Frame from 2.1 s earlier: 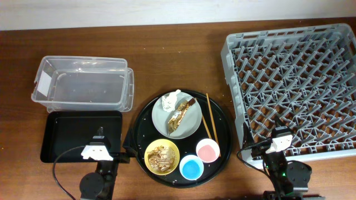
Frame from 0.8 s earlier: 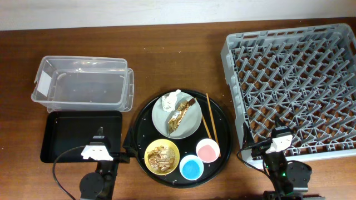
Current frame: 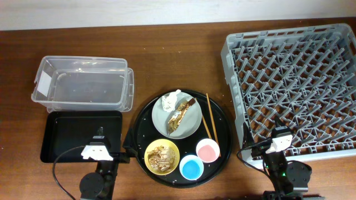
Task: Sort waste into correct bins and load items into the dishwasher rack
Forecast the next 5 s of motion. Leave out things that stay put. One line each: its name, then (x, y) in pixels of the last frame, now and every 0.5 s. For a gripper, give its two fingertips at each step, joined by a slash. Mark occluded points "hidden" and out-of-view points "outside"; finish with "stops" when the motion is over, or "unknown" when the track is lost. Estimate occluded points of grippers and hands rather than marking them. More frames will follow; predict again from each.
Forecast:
pink cup: (207, 151) (207, 151) (207, 151) (207, 151) (207, 150) (203, 140) (190, 122) (194, 128) (230, 126) (265, 126) (257, 129)
robot's left gripper: (103, 128)/(131, 127) (103, 128)/(131, 127) (123, 126)/(149, 138) (139, 120)/(163, 129) (191, 133)/(209, 145) (195, 135)/(195, 135) (189, 120)/(189, 120) (192, 125)/(192, 125) (186, 118)/(192, 124) (164, 127)/(178, 130) (174, 143)/(191, 154)
robot's right gripper: (245, 123)/(274, 117) (245, 123)/(274, 117) (226, 141)/(248, 123) (227, 133)/(245, 122) (232, 130)/(253, 130) (232, 131)/(253, 131) (205, 144)/(210, 125) (192, 140)/(197, 122) (213, 131)/(222, 123) (258, 129)/(276, 131) (253, 118)/(280, 120)

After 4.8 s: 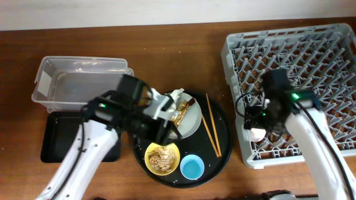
blue cup: (191, 167) (191, 167) (197, 164) (203, 139) (204, 130) (203, 132) (202, 133) (277, 121) (281, 127) (277, 129) (277, 129)
robot's left gripper: (164, 132)/(180, 137) (179, 156)/(188, 162) (190, 161)/(190, 161) (194, 118)/(194, 118) (195, 118)/(195, 118) (195, 119)/(195, 119) (195, 116)/(196, 119) (188, 111)/(196, 124) (186, 113)/(195, 125) (161, 122)/(181, 129) (176, 147)/(189, 151)
robot's right gripper: (248, 124)/(274, 127) (257, 126)/(285, 127) (257, 127)/(284, 129) (224, 151)/(237, 121) (219, 145)/(219, 122) (212, 148)/(211, 129) (209, 148)/(209, 130) (283, 127)/(300, 133) (268, 121)/(293, 131) (271, 131)/(299, 132) (261, 140)/(287, 139)

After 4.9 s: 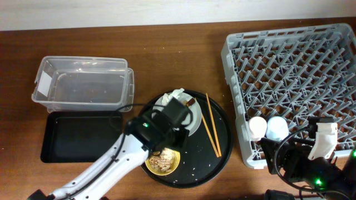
yellow bowl: (162, 157) (161, 157) (156, 155) (123, 139) (96, 126) (95, 124) (114, 125) (145, 141) (164, 152) stops
food scraps: (161, 158) (161, 158) (156, 157) hidden hidden (88, 144) stops
robot's left gripper: (168, 135)/(184, 140) (176, 156)/(182, 158) (172, 161)/(172, 161) (122, 123)/(122, 123) (89, 118)/(89, 118) (88, 117)/(88, 117) (118, 124)/(118, 124) (160, 145)/(160, 145) (172, 153)/(185, 157) (177, 103)/(193, 110) (185, 118)/(185, 118)
robot's right gripper: (262, 141)/(288, 140) (259, 136)/(284, 137) (259, 136)/(284, 137) (259, 136)/(284, 137) (259, 137)/(284, 138) (259, 137)/(284, 139) (259, 137)/(284, 139) (259, 136)/(284, 138) (259, 136)/(284, 138) stops

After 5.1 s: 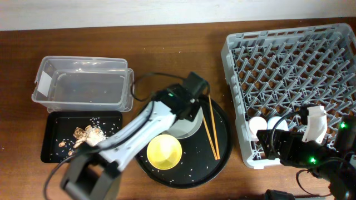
crumpled white napkin: hidden (174, 100) hidden hidden hidden (88, 82) stops
robot's left gripper: (186, 107)/(186, 107) (92, 61)/(105, 58) (166, 94)/(182, 100) (164, 91)/(164, 91) (96, 72)/(126, 71) (81, 113)/(120, 116) (88, 100)/(125, 104) (104, 126)/(134, 130) (107, 126)/(136, 131) stops
robot's right gripper: (258, 133)/(283, 136) (258, 133)/(283, 136) (258, 133)/(283, 136) (258, 134)/(283, 136) (258, 134)/(283, 136) (256, 134)/(284, 137) (256, 134)/(284, 136) (256, 134)/(284, 136) (256, 134)/(284, 136) (233, 141)/(249, 139) (169, 152)/(182, 149)

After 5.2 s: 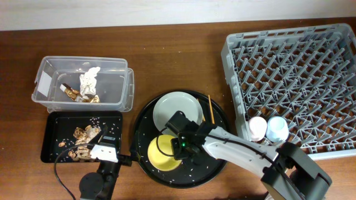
yellow bowl: (165, 153) (226, 115) (286, 77) (277, 84) (264, 92) (264, 92) (264, 92) (264, 92) hidden (264, 92) (263, 93)
grey plate: (178, 115) (179, 115) (180, 114) (180, 114) (180, 114) (179, 116) (177, 126) (233, 91) (299, 81) (295, 72) (294, 74)
robot's right gripper: (179, 151)/(180, 151) (267, 103)/(267, 103) (297, 75)/(297, 75) (268, 76)/(275, 72) (188, 104)/(207, 93) (192, 131)/(205, 135) (198, 135)/(199, 135) (308, 82)/(308, 82) (311, 74)/(311, 74) (277, 63)/(302, 63) (165, 118)/(186, 108)

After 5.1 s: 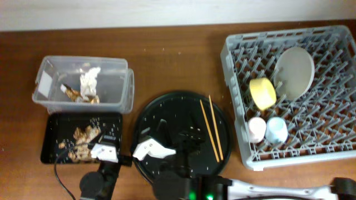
wooden chopstick: (210, 131) (211, 131) (211, 131) (211, 131) (211, 131) (204, 126) (232, 81) (243, 80) (244, 89) (244, 89) hidden
wooden chopstick: (216, 127) (218, 128) (218, 128) (218, 128) (218, 128) (216, 129) (216, 130) (216, 130) (216, 123) (231, 94) (253, 64)
robot's right gripper: (164, 121)/(187, 110) (247, 103)/(297, 103) (225, 82)/(259, 64) (186, 139)/(205, 133) (191, 132)/(206, 126) (200, 132)/(201, 132) (239, 76)/(239, 76) (226, 89)/(244, 85) (207, 126)/(213, 124) (239, 66)/(240, 66) (241, 64)/(265, 61)

